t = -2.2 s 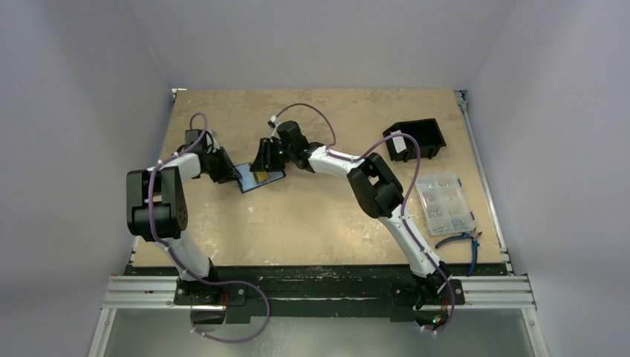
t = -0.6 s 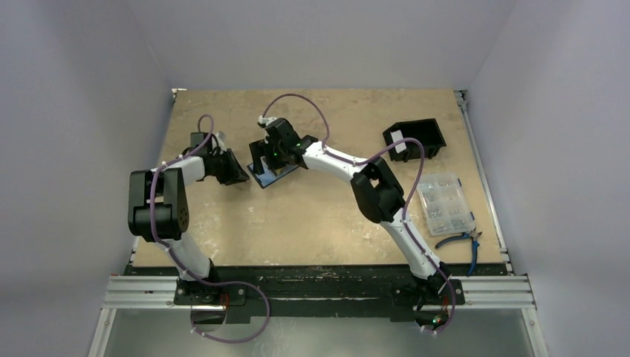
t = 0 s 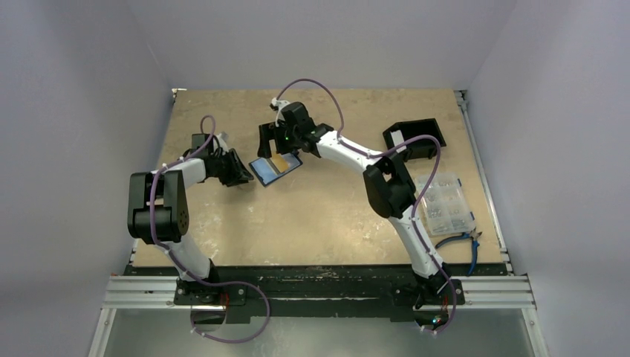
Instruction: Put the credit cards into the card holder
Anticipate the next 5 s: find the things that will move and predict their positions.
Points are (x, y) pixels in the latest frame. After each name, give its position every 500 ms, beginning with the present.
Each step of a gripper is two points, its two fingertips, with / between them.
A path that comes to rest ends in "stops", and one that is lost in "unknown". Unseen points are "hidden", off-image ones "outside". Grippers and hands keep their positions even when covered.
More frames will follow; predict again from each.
robot's left gripper: (247, 180)/(252, 177) (255, 175)/(260, 171) (259, 179)/(261, 177) (258, 179)/(261, 177) (256, 176)/(259, 174) (256, 176)/(258, 175) (256, 176)/(258, 175) (254, 176)/(256, 175) (253, 166)/(258, 163) (258, 167)/(262, 163) (259, 171)/(263, 166)
robot's right gripper: (259, 154)/(279, 148) (265, 159)/(284, 154) (263, 164)/(281, 159) (256, 172)/(273, 166) (260, 164)/(278, 156) (254, 171)/(272, 163) (252, 169)/(270, 160) (258, 172)/(276, 164) stops

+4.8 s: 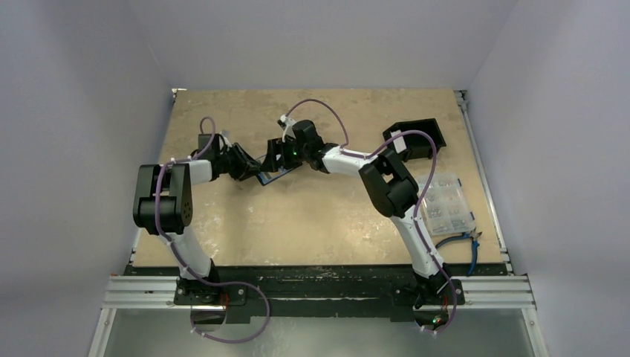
gold credit card: (277, 171) (278, 169) (280, 167) (284, 164) (288, 160) stops
robot's left gripper: (259, 171)/(263, 166) (259, 171)/(264, 165) (264, 167)/(267, 163) (271, 157)/(274, 153) (279, 154)/(282, 150) (283, 146)/(295, 136) (286, 142)/(304, 140) (298, 148)/(315, 148) stops
robot's right gripper: (262, 169)/(276, 165) (262, 169)/(276, 165) (263, 167)/(277, 164) (264, 166)/(279, 162) (272, 165)/(291, 162) (344, 125)/(368, 124) (388, 135)/(412, 138) (393, 138)/(414, 143) (386, 139)/(406, 145) (387, 138)/(402, 142) (391, 138)/(400, 140)

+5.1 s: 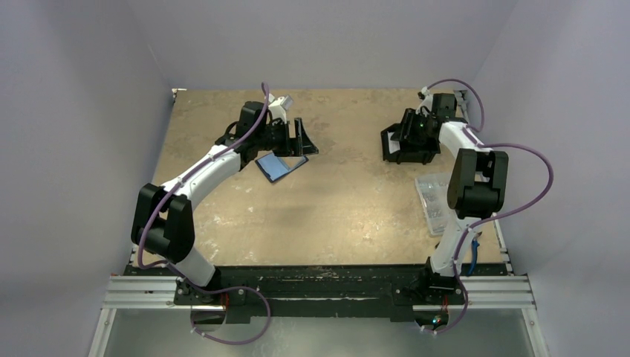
black credit card: hidden hidden hidden hidden (318, 166) (304, 177) (293, 185) (293, 182) (282, 174) (275, 170) (276, 171)
robot's left gripper: (301, 150)/(317, 150) (301, 150)/(317, 150) (301, 150)/(318, 150) (300, 155)/(318, 154) (274, 165)/(292, 161) (276, 189)/(283, 177) (284, 184)/(290, 174) (285, 183)/(289, 174) (281, 173)/(281, 173) (271, 166)/(271, 165) (274, 164)/(274, 164)
robot's right gripper: (391, 138)/(399, 140) (396, 139)/(398, 139) (406, 138)/(406, 138) (416, 115)/(416, 115) (333, 150)/(333, 150) (299, 179)/(299, 179) (298, 180)/(298, 180) (298, 179)/(298, 179) (289, 166)/(290, 170) (286, 145)/(286, 145) (290, 152)/(290, 152)

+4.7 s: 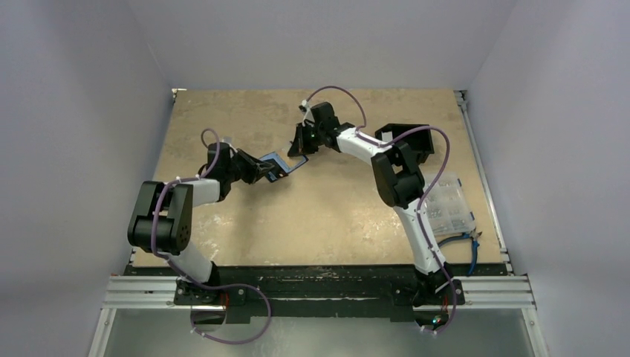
black credit card: (276, 171) (277, 171) (278, 171) (278, 163) (279, 164) (279, 164) (279, 161) (279, 161) (283, 159) stops
robot's left gripper: (272, 166)/(273, 165) (274, 165)/(275, 165) (276, 168)/(277, 167) (277, 158)/(277, 157) (276, 161)/(276, 161) (277, 161)/(277, 160) (277, 159)/(277, 158) (277, 157)/(277, 157) (281, 156)/(281, 156) stops
robot's right gripper: (289, 154)/(289, 154) (290, 153)/(290, 153) (290, 152)/(290, 152) (290, 152)/(290, 152) (290, 152)/(290, 152) (290, 152)/(290, 152) (290, 151)/(290, 151) (289, 152)/(289, 152) (289, 152)/(289, 152) (297, 149)/(298, 149) (299, 145)/(303, 145)

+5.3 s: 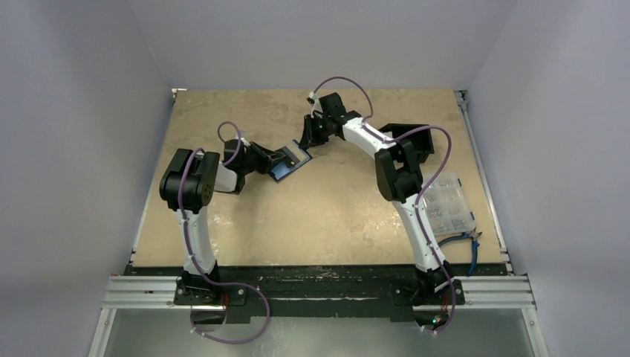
robot's left gripper: (284, 156)/(285, 155) (287, 155)/(290, 149) (280, 164)/(290, 149) (273, 170)/(288, 151) (277, 170)/(287, 156) (285, 164)/(295, 154) (278, 163)/(294, 146) (264, 146)/(283, 136) (278, 164)/(300, 162) (281, 160)/(302, 160) (282, 160)/(302, 160)
robot's right gripper: (300, 147)/(303, 147) (301, 146)/(302, 146) (296, 150)/(297, 150) (296, 152)/(297, 152) (296, 152)/(296, 152) (295, 151)/(296, 151) (297, 151)/(298, 151) (306, 130)/(323, 127) (389, 126)/(413, 130) (376, 143)/(396, 148) (378, 141)/(391, 146)

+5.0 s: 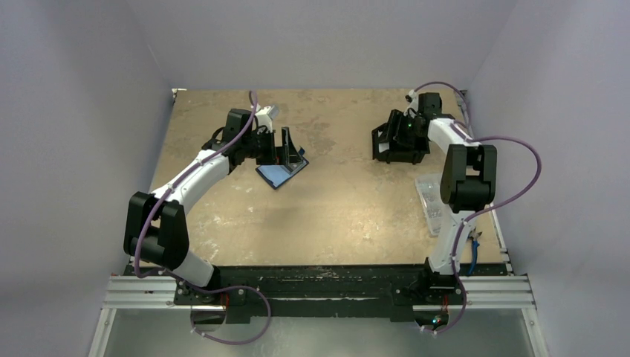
black plastic bin: (401, 143) (401, 143) (400, 143) (398, 143) (395, 142) (395, 142) (393, 143) (391, 143) (384, 141) (381, 140) (390, 141)
robot's right gripper: (379, 140)/(391, 145) (380, 135)/(395, 142) (378, 139)/(392, 146) (380, 139)/(386, 142) (382, 139)/(386, 141) (378, 136)/(390, 143) (373, 138)/(384, 144) (375, 138)/(380, 141) (377, 139)/(378, 139) (391, 136)/(391, 136) (412, 141)/(412, 141)

